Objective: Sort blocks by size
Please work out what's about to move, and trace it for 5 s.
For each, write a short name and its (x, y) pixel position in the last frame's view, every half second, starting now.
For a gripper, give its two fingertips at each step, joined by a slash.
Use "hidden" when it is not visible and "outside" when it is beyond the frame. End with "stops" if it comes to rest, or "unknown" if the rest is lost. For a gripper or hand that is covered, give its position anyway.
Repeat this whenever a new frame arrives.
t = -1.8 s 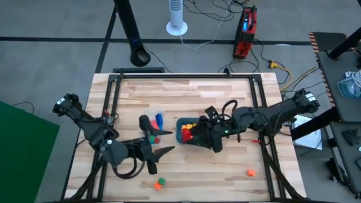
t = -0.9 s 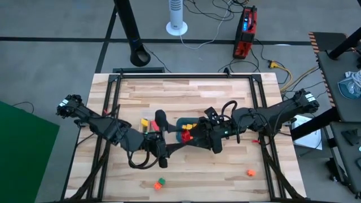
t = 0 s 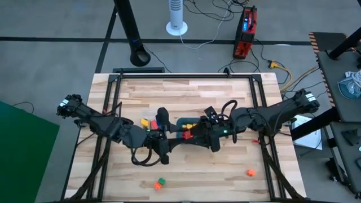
orange block: (250, 173) (250, 173) (250, 173) hidden hidden hidden hidden (207, 134) (197, 130) (191, 129) (193, 131)
left gripper: (188, 130)/(187, 139) (189, 126)/(188, 135) (195, 129)/(192, 136) (178, 123)/(178, 135) (169, 133)/(168, 145) (168, 139)/(166, 151) (167, 140)/(165, 152) (166, 134)/(165, 147) (162, 131)/(161, 143) (157, 143)/(159, 152) (156, 162)/(158, 169)
right gripper: (189, 130)/(184, 142) (197, 126)/(195, 133) (202, 129)/(199, 136) (250, 160)/(253, 167) (246, 170)/(254, 175) (247, 170)/(254, 175) (247, 170)/(253, 174) (223, 145)/(226, 152) (196, 127)/(198, 135) (194, 126)/(196, 134) (204, 128)/(205, 137)

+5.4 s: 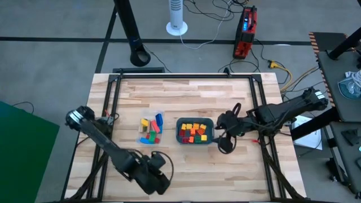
left gripper: (160, 174)/(155, 180) (164, 178)/(157, 184) (164, 178)/(158, 184) (164, 179)/(158, 183) (170, 167)/(165, 172) (178, 153)/(173, 159) (186, 134)/(183, 140) (184, 133)/(182, 141) (180, 137)/(177, 147) (169, 162)/(164, 170) (160, 181)/(153, 189)
right gripper: (214, 128)/(212, 141) (217, 129)/(214, 142) (217, 129)/(214, 142) (217, 129)/(214, 142) (218, 129)/(215, 142) (218, 129)/(215, 142) (219, 129)/(215, 142) (232, 127)/(227, 138) (233, 126)/(227, 137) (231, 128)/(225, 139) (229, 129)/(224, 141)

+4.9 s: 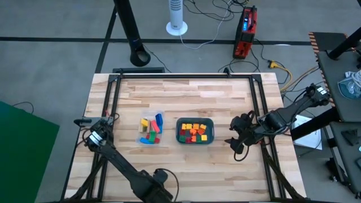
left gripper: (160, 181)/(153, 189) (160, 183)/(155, 188) (160, 183)/(155, 188) (176, 155)/(172, 161) (187, 132)/(184, 139) (184, 132)/(181, 140) (169, 120)/(167, 129) (159, 104)/(160, 114) (152, 107)/(152, 115) (145, 113)/(142, 123) (134, 108)/(131, 118)
right gripper: (230, 129)/(224, 141) (229, 129)/(223, 141) (228, 129)/(223, 140) (228, 129)/(223, 140) (228, 129)/(223, 140) (228, 129)/(222, 139) (221, 125)/(217, 134) (205, 100)/(207, 112) (206, 97)/(211, 112) (215, 108)/(220, 123) (232, 109)/(235, 124)

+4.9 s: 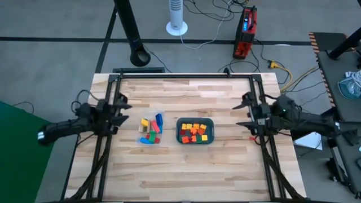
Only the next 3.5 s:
left gripper: (133, 107)/(129, 117) (139, 112)/(136, 121) (144, 116)/(142, 125) stops

